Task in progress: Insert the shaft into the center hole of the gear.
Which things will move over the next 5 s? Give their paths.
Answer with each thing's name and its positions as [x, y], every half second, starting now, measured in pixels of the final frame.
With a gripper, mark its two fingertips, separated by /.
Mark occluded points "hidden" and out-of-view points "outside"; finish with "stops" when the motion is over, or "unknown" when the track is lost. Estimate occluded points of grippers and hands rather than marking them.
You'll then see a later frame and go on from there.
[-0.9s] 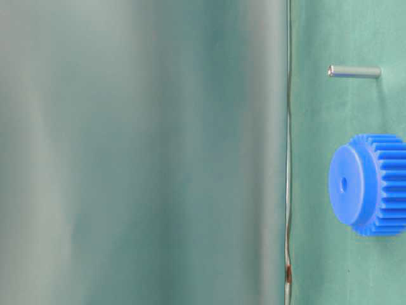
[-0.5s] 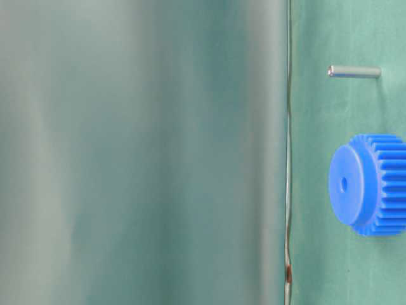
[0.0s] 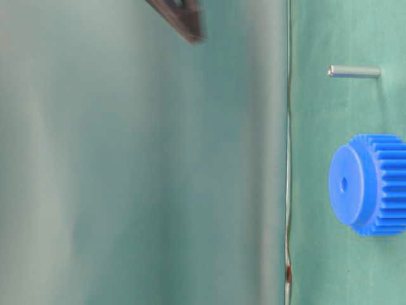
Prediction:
metal shaft: [355, 72] [355, 72] [355, 72] [354, 72] [327, 79] [301, 86] [301, 109] [311, 144] [321, 179] [321, 186] [319, 191]
black robot gripper: [200, 39]/[192, 41] [318, 68]/[294, 71] [340, 73]/[316, 74] [339, 77]/[326, 79] [310, 85]/[302, 87] [281, 93]/[275, 95] [281, 117]/[276, 119] [290, 153]/[286, 155] [300, 190]/[296, 192] [301, 196]/[296, 199] [300, 205]/[295, 207]

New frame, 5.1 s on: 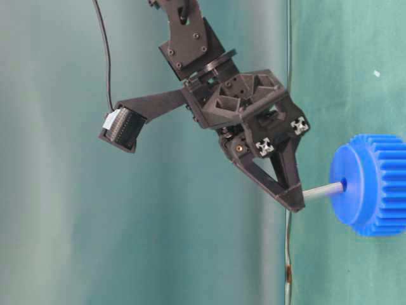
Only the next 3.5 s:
metal shaft: [318, 192] [319, 189] [328, 185] [331, 183] [341, 185] [357, 189] stops
black robot gripper: [299, 208]/[295, 210] [301, 200]/[296, 202] [310, 192]/[305, 194] [313, 190]/[309, 193] [324, 193]/[319, 195] [340, 197]/[335, 200] [343, 199]/[338, 201] [329, 205]/[309, 197]

